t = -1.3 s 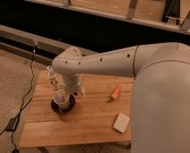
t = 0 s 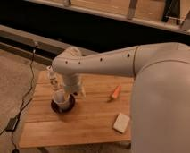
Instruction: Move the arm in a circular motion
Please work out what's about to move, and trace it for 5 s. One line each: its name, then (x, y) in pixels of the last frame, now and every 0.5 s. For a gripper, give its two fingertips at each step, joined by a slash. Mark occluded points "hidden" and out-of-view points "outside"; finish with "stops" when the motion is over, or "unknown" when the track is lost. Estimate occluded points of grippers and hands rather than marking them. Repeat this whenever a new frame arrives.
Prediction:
robot's right gripper: (66, 102)/(85, 99) (66, 101)/(85, 99) (72, 97)/(90, 95) (77, 89)/(94, 87) (71, 82)/(87, 79) (58, 86)/(74, 81) (50, 97)/(68, 91) (60, 104)/(79, 99) (79, 101)/(99, 97) (93, 87)/(111, 85) (88, 74)/(104, 72)

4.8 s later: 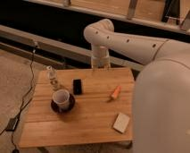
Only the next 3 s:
robot's right gripper: (92, 78)/(109, 76) (78, 70)/(94, 68) (61, 75)/(76, 71) (47, 89)/(63, 83) (56, 103)/(73, 95) (74, 102)/(91, 96) (89, 93)/(107, 90)

